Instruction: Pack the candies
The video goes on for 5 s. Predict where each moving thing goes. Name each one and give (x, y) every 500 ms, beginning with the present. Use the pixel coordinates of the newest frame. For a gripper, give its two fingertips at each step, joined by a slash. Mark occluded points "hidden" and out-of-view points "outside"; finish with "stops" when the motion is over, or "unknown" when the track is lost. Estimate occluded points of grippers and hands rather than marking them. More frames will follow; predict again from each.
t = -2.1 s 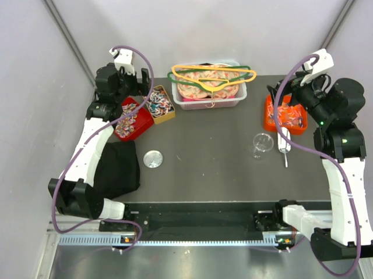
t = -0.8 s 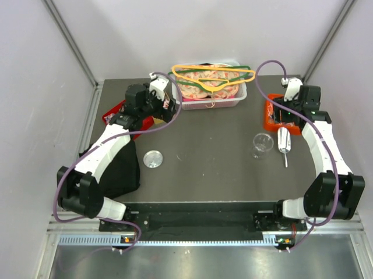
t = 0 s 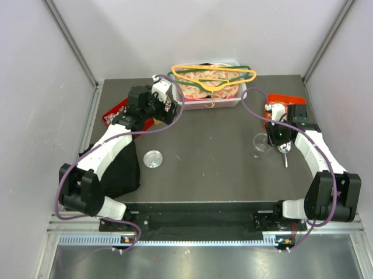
clear jar: (262, 145) (252, 151) (240, 153) (235, 151) (235, 151) (232, 150) (217, 143) (197, 144) (194, 146) (191, 148) (191, 148)
robot's left gripper: (160, 103)/(176, 113) (156, 102)/(173, 112) (142, 104)/(160, 112) (139, 107)/(156, 114) (140, 108)/(157, 114) (140, 108)/(157, 114) (137, 108)/(155, 113) (132, 111)/(149, 116) (132, 112)/(150, 116) (138, 110)/(154, 116) (145, 108)/(161, 114)
robot's right gripper: (268, 143)/(274, 141) (259, 144)/(260, 143) (233, 136)/(234, 135) (231, 135)/(234, 132) (239, 140)/(245, 134) (241, 147)/(244, 144) (226, 139)/(227, 138) (196, 138)/(197, 137) (194, 140)/(205, 125) (257, 120)/(277, 111) (279, 161)/(297, 157)

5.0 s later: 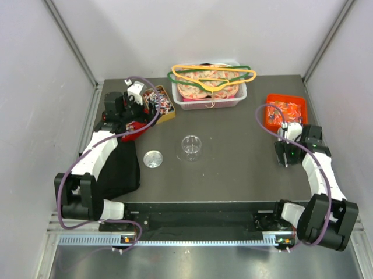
metal scoop: (284, 145) (284, 144) (283, 142) (278, 137) (234, 127) (221, 119) (214, 115) (210, 117) (209, 119) (213, 120) (215, 119)
robot's left gripper: (145, 108)/(161, 114) (146, 108)/(162, 114) (151, 109)/(167, 116) (157, 99)/(172, 107) (187, 92)/(196, 98) (200, 101)/(205, 106) (205, 112)/(211, 116) (208, 113)/(210, 115) (209, 114)/(209, 115) (213, 113)/(213, 113) (214, 113)/(214, 113)
robot's right gripper: (279, 162)/(296, 158) (280, 158)/(286, 157) (285, 153)/(285, 153) (285, 143)/(286, 142) (244, 133)/(244, 133) (236, 126)/(236, 126) (229, 122)/(229, 122) (226, 123)/(226, 123) (223, 126)/(226, 121) (223, 127)/(230, 113) (224, 125)/(228, 116)

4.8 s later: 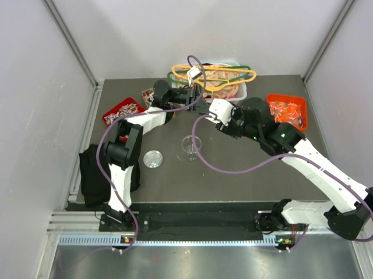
metal scoop: (216, 119) (214, 118) (213, 118) (213, 118) (214, 118) (214, 119) (214, 120) (219, 116) (229, 107) hidden hidden
robot's left gripper: (214, 112)/(214, 112) (214, 109)/(214, 109) (213, 113)/(213, 113) (212, 113)/(212, 113) (212, 111)/(212, 112) (211, 115)/(211, 115) (212, 115)/(212, 115) (212, 115)/(212, 115) (211, 113)/(213, 115) (214, 95)/(222, 101) (240, 121)/(252, 130)
robot's right gripper: (224, 125)/(229, 115) (223, 124)/(227, 116) (225, 121)/(229, 114) (227, 122)/(230, 116) (225, 122)/(227, 119) (225, 124)/(227, 120) (226, 123)/(226, 122) (226, 123)/(226, 122) (231, 115)/(232, 115) (283, 107)/(284, 106) (317, 111)/(318, 111)

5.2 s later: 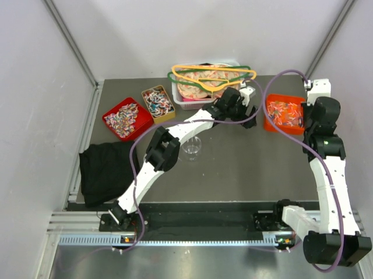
robot's left gripper: (243, 116)/(256, 124) (258, 110)/(274, 118) (256, 107)/(273, 116) (251, 106)/(267, 115) (253, 106)/(269, 115) (256, 109)/(271, 118) (254, 108)/(266, 117) (248, 95)/(264, 104) (258, 97)/(274, 108) (260, 103)/(274, 115) (259, 103)/(272, 116)

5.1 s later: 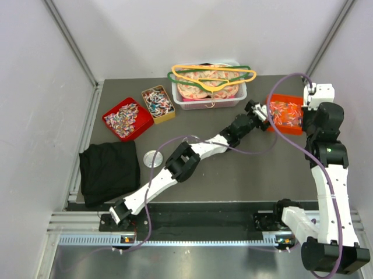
metal scoop: hidden hidden hidden hidden hidden hidden (277, 106) (271, 113) (262, 119) (250, 132) (245, 138)
orange candy tray: (286, 114) (286, 114) (286, 114) (286, 114) (286, 114) (286, 114) (286, 114) (282, 114) (272, 118) (257, 127) (245, 135)
robot's left gripper: (259, 103)/(271, 116) (259, 103)/(269, 118) (268, 103)/(271, 121) (267, 102)/(266, 120) (241, 84)/(249, 101) (213, 77)/(226, 94) (182, 86)/(197, 99) (180, 87)/(196, 99) (179, 91)/(195, 103) (183, 95)/(198, 107) (194, 99)/(207, 111)
robot's right gripper: (313, 116)/(314, 116) (312, 116)/(313, 116) (312, 116)/(313, 116) (311, 116)/(312, 116) (305, 104)/(306, 104) (286, 101)/(287, 101) (278, 117)/(279, 117) (273, 121)/(274, 121) (258, 125)/(258, 125) (255, 139)/(255, 138) (247, 144)/(248, 144)

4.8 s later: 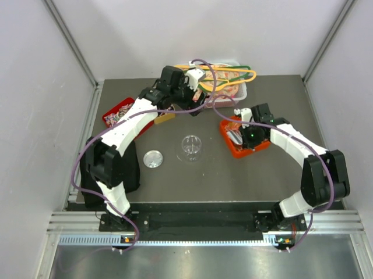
metal scoop: (240, 139) (254, 135) (268, 130) (273, 129) (276, 128) (264, 133) (264, 124) (262, 124) (260, 124) (256, 120) (244, 120)
robot's left gripper: (189, 98)/(203, 109) (204, 107)/(216, 119) (220, 108)/(229, 119) (216, 116)/(225, 125) (218, 118)/(226, 126) (225, 122)/(226, 123) (226, 123)/(227, 124) (231, 128)/(232, 129) (230, 128)/(231, 128) (223, 119)/(224, 120) (221, 119)/(222, 120)
robot's right gripper: (245, 147)/(245, 146) (261, 136)/(262, 136) (275, 136)/(276, 136) (285, 133)/(286, 133) (284, 136)/(285, 136) (274, 138)/(274, 137) (276, 129)/(277, 128) (273, 131)/(274, 131) (273, 131)/(273, 130) (275, 126)/(275, 125) (271, 127)/(271, 126)

